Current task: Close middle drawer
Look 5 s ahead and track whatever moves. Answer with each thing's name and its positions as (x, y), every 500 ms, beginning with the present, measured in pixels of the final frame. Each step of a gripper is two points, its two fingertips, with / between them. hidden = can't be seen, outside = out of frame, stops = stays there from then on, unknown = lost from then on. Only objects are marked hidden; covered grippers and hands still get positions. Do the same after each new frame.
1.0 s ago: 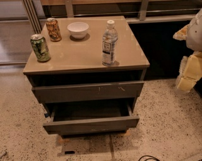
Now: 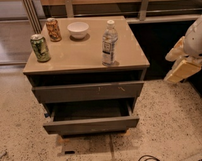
robot gripper: (166, 58)/(165, 80) (145, 83)/(145, 86) (136, 90)/(135, 93) (131, 95)/(131, 98) (122, 109)/(122, 111) (112, 120)/(112, 123) (107, 127)/(107, 129) (104, 131)/(104, 134) (101, 136)/(102, 138) stops

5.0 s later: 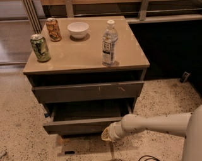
gray wooden drawer: (91, 118) (91, 118) (91, 118) (91, 115) (91, 113) (90, 112) stops
robot gripper: (102, 136)/(102, 139) (102, 131)/(102, 134) (103, 126)/(103, 129) (103, 121)/(103, 124) (102, 118)/(102, 120) (102, 117)/(102, 119) (101, 115)/(101, 118) stops

